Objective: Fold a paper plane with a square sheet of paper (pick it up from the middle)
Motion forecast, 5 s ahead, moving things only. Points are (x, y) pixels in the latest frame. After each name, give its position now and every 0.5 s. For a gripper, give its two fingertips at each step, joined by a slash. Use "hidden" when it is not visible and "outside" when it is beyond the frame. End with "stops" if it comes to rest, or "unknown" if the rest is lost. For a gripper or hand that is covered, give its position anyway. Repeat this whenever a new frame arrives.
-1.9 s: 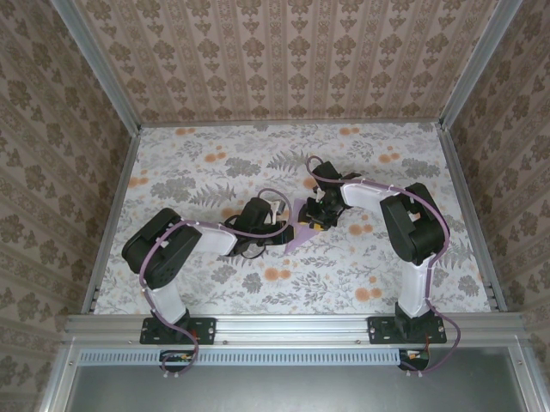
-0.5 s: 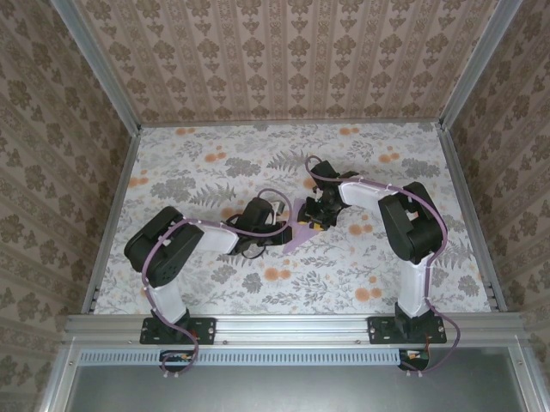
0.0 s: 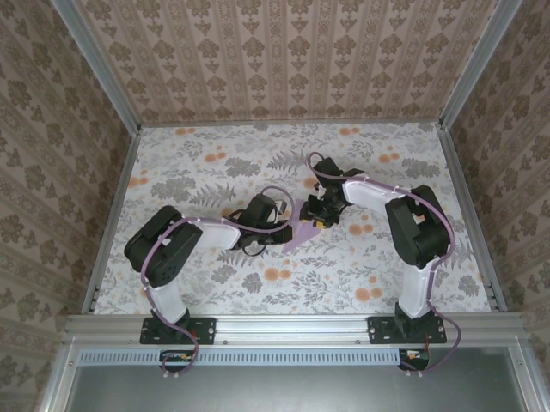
robot's right gripper: (303, 221)/(314, 225) (294, 220)/(295, 220) (299, 223)/(299, 223) (295, 227)/(295, 228) (291, 230)/(292, 230) (290, 229)/(291, 230) (305, 215)/(305, 215) (295, 218)/(296, 218) (303, 210)/(304, 210) (310, 201)/(310, 201) (292, 226)/(293, 226)

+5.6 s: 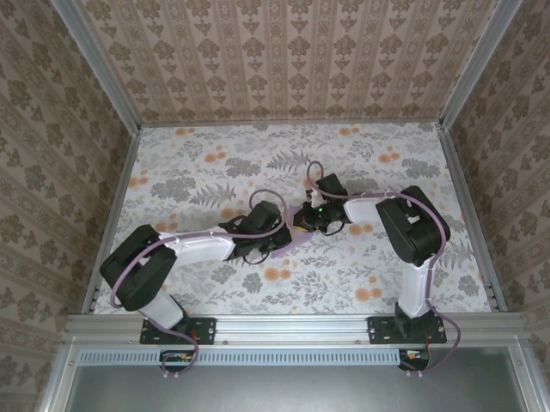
robot's left gripper: (288, 237)/(288, 237) (281, 242)/(281, 242) (279, 246)/(279, 246) (279, 247)/(279, 247) (276, 251)/(276, 251) (270, 240)/(270, 240) (288, 236)/(288, 236) (284, 241)/(284, 241) stops
robot's right gripper: (293, 226)/(294, 226) (293, 226)/(293, 227) (293, 227)/(293, 227) (293, 227)/(293, 227) (293, 227)/(293, 227) (293, 227)/(293, 227) (293, 227)/(293, 227) (293, 227)/(294, 227) (292, 228)/(293, 228) (293, 229)/(294, 229) (320, 200)/(320, 200)

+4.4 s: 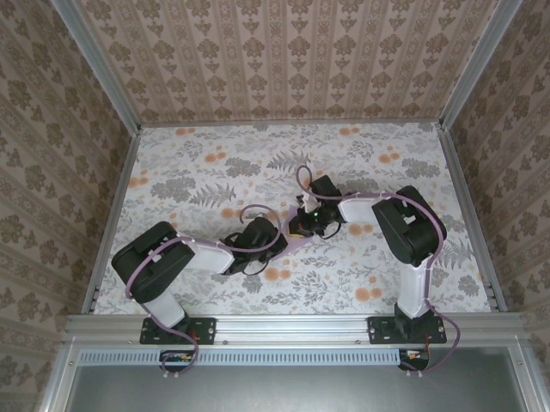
robot's left gripper: (284, 243)/(284, 243) (284, 243)/(284, 243) (283, 243)/(283, 243) (282, 245)/(282, 245) (280, 254)/(280, 254) (279, 259)/(280, 259) (273, 268)/(273, 268) (276, 238)/(283, 236) (281, 237)/(289, 235) (273, 238)/(283, 235) (249, 236)/(273, 228)
robot's right gripper: (289, 233)/(289, 233) (320, 202)/(320, 202) (290, 227)/(290, 227) (289, 234)/(290, 234) (289, 235)/(290, 236) (290, 236)/(290, 237) (293, 232)/(293, 232) (297, 210)/(307, 216) (303, 217)/(314, 224) (294, 223)/(303, 229) (289, 231)/(293, 234)

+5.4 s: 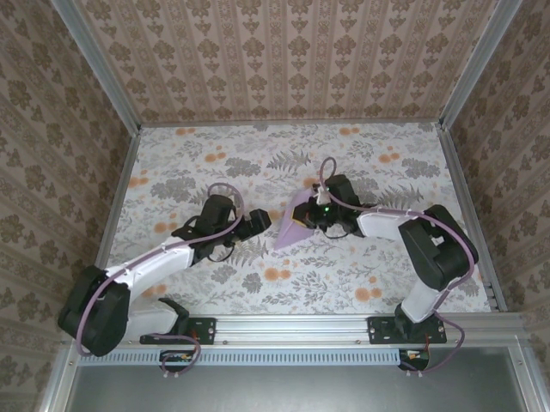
purple folded paper: (297, 218) (285, 185) (282, 182) (280, 185) (267, 190) (235, 195) (251, 211) (255, 217) (255, 216) (254, 217) (265, 221)
robot's left gripper: (245, 232)/(267, 221) (265, 217)/(277, 202) (272, 203)/(277, 193) (271, 198)/(273, 194) (262, 204)/(263, 203) (225, 205)/(226, 205) (237, 209)/(243, 211) (253, 209)/(279, 210) (209, 227)/(236, 215) (209, 232)/(233, 217) (219, 234)/(241, 220)
robot's right gripper: (290, 217)/(292, 218) (281, 181)/(281, 182) (277, 180)/(278, 182) (277, 181)/(278, 183) (288, 187)/(293, 196) (304, 196)/(316, 204) (321, 197)/(335, 207) (326, 202)/(341, 211) (263, 230)/(275, 231) (255, 232)/(267, 232) (264, 235)/(275, 236)

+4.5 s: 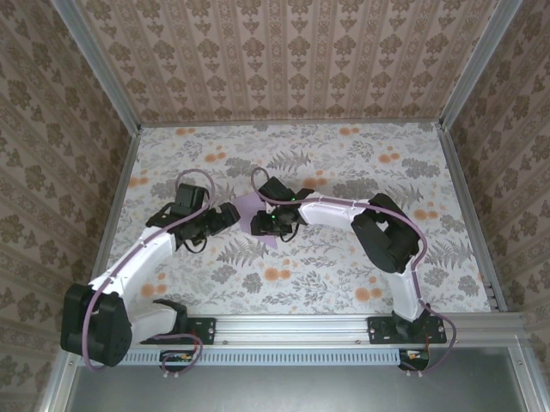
purple folded paper: (254, 217) (265, 221) (273, 225) stops
robot's left gripper: (209, 232)/(234, 217) (220, 234)/(242, 220) (241, 239)/(257, 228) (251, 240)/(261, 233) (259, 238)/(267, 231) (264, 236)/(270, 231) (269, 232)/(274, 227) (274, 228)/(274, 228) (274, 230)/(274, 230) (273, 232)/(273, 232) (273, 227)/(273, 227)
robot's right gripper: (255, 232)/(267, 233) (264, 235)/(275, 236) (276, 235)/(287, 236) (279, 232)/(288, 233) (282, 229)/(290, 233) (283, 229)/(290, 232) (282, 230)/(289, 233) (283, 226)/(293, 229) (281, 243)/(294, 235) (278, 245)/(289, 235) (282, 243)/(290, 234)

